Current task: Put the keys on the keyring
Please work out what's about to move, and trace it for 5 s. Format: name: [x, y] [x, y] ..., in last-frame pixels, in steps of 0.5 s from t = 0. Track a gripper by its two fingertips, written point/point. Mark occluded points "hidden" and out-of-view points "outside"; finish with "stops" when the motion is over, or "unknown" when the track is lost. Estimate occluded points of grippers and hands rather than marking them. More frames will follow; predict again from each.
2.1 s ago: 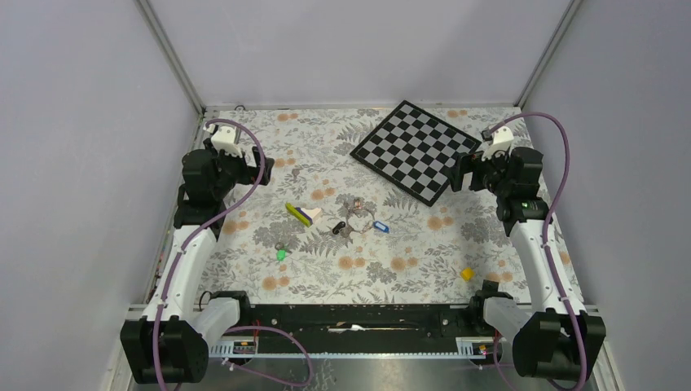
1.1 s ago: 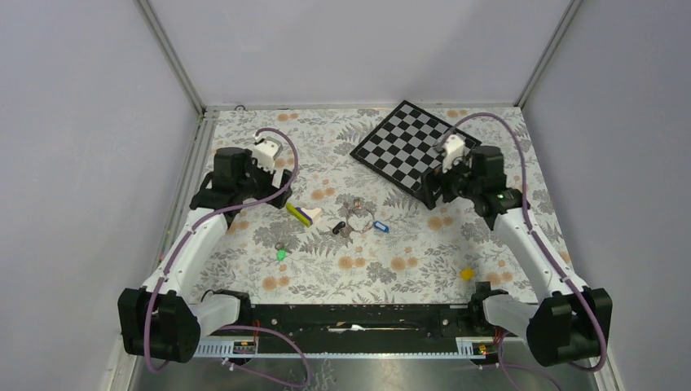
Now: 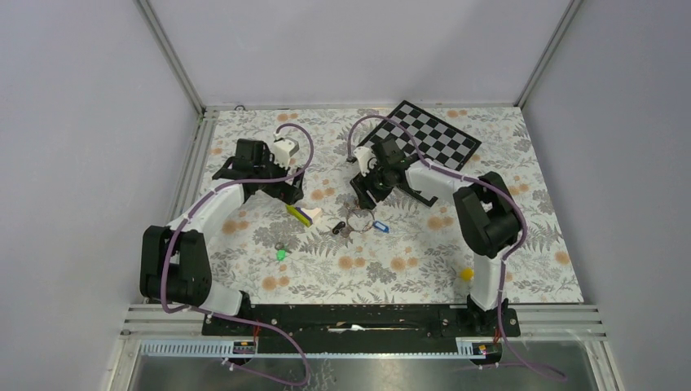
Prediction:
metal keyring with blue and black tagged keys: [360, 221] [360, 221] [360, 221] [361, 221] [366, 218] [378, 223] [384, 225] stops
robot's right gripper: [362, 207]/[373, 195] [360, 202]/[369, 194] [356, 202]/[365, 195] [356, 203]/[361, 199] [366, 201]/[366, 201] [381, 211]/[382, 210] [385, 209]/[388, 206] [387, 207]/[392, 203] [390, 201]/[394, 198] stops

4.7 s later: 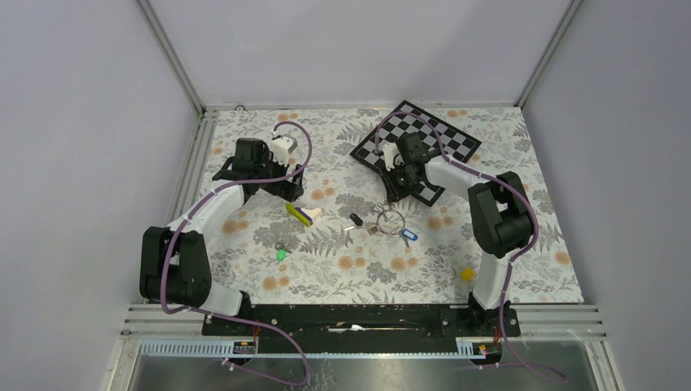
metal keyring with blue and black tagged keys: [384, 225] [384, 225] [384, 225] [388, 223] [387, 218] [367, 206] stops
robot's left gripper: [279, 180]/[302, 192] [279, 180]/[302, 192] [279, 181]/[302, 193] [279, 181]/[302, 193] [289, 182]/[309, 193] [327, 164]/[334, 173] [351, 176]/[352, 182] [353, 180]/[353, 184] [353, 182]/[354, 185] stops
robot's right gripper: [389, 201]/[394, 198] [391, 206]/[395, 203] [388, 207]/[391, 204] [390, 205]/[391, 204] [384, 197]/[384, 197] [361, 184]/[361, 184] [355, 189]/[355, 189] stops

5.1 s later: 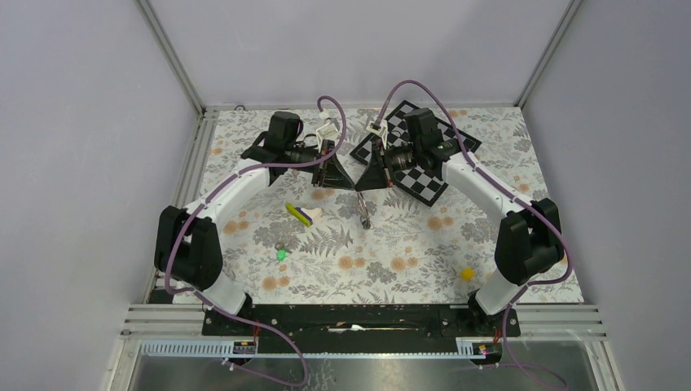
robot's left gripper: [355, 186]/[355, 187] [357, 183]/[357, 183] [357, 182]/[357, 182] [357, 171]/[357, 177] [357, 173]/[358, 180] [357, 180]/[358, 185] [357, 185]/[358, 193] [360, 178]/[361, 185] stops

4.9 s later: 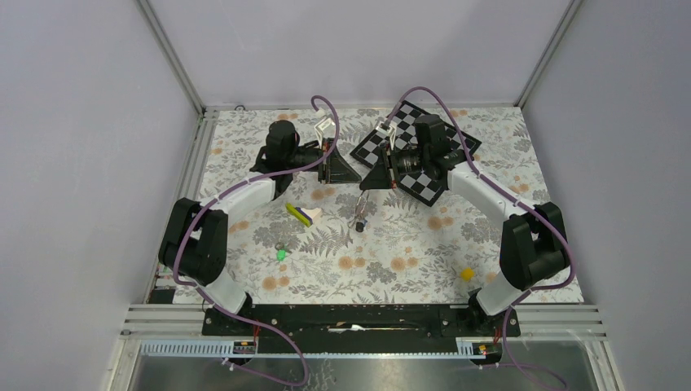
metal keyring with blue and black tagged keys: [358, 212] [362, 202] [361, 199] [361, 197] [359, 190] [358, 192] stops
robot's left gripper: [361, 178]/[361, 179] [361, 171]/[361, 172] stops
robot's right gripper: [360, 186]/[360, 186] [368, 181]/[371, 175] [368, 184]/[370, 180] [360, 185]/[361, 182] stops

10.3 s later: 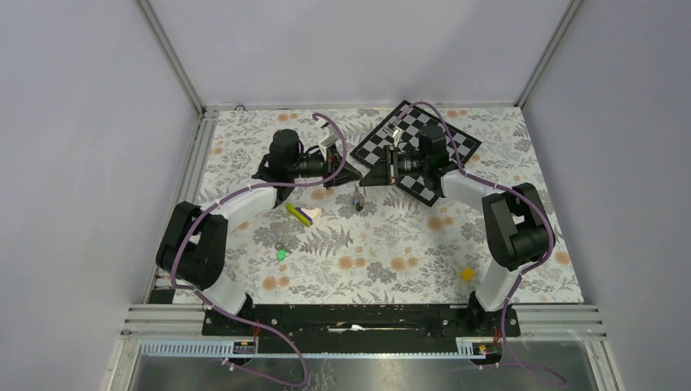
metal keyring with blue and black tagged keys: [358, 197] [359, 201] [356, 210] [356, 215] [358, 216] [358, 218] [358, 218] [358, 217] [358, 220] stops
robot's left gripper: [362, 175]/[363, 176] [361, 181]/[362, 181] [360, 191]/[360, 191] [363, 197]/[363, 198] [363, 197]/[363, 198] [362, 199]/[362, 199] [362, 200]/[362, 200] [362, 199]/[362, 201] [361, 197]/[361, 200] [350, 194]/[351, 198] [348, 216]/[349, 227]
robot's right gripper: [359, 183]/[359, 183] [360, 187]/[361, 187] [367, 185]/[369, 181] [361, 192]/[362, 188] [360, 195]/[361, 192] [360, 195]/[360, 193] [360, 194]/[360, 194] [360, 194]/[360, 194] [360, 192]/[360, 192] [368, 193]/[369, 190] [381, 207]/[386, 200]

